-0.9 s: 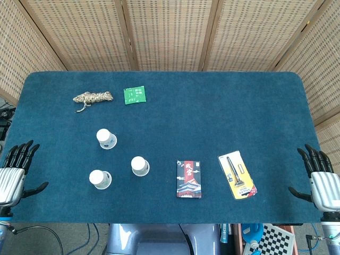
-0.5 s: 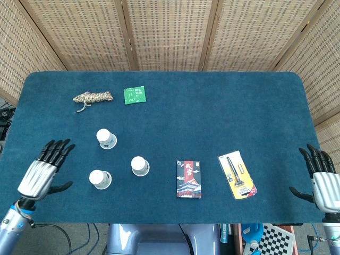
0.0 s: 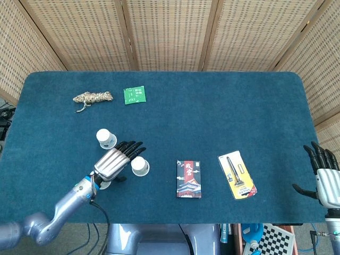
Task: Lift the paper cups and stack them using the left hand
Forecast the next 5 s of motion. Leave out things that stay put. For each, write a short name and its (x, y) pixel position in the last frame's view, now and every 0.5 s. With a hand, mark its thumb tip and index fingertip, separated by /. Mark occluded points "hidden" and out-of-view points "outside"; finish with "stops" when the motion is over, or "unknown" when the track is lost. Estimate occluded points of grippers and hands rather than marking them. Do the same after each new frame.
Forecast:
white paper cup: (140, 166) (140, 166) (142, 164) (131, 155) (106, 167) (92, 173) (93, 176) (98, 178) stops
left robot hand: (126, 178)/(146, 148) (137, 173)/(150, 153) (139, 170)/(149, 153) (127, 161)/(136, 144) (101, 175)/(110, 157) (87, 181)/(96, 163) (88, 183)/(97, 167) (89, 177)/(101, 147) (98, 155)/(108, 123) (106, 147)/(111, 117) (107, 145)/(110, 126)

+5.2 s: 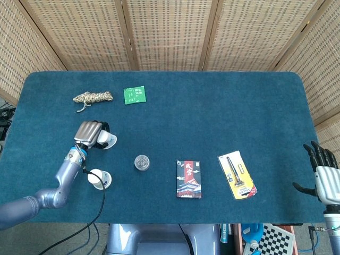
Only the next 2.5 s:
white paper cup: (106, 139) (101, 132) (87, 158) (87, 171) (94, 174) (98, 177)
left robot hand: (107, 145)/(109, 130) (101, 138)/(103, 123) (85, 165)/(91, 150) (83, 179)/(91, 163) (90, 182)/(100, 166) (85, 180)/(96, 147)

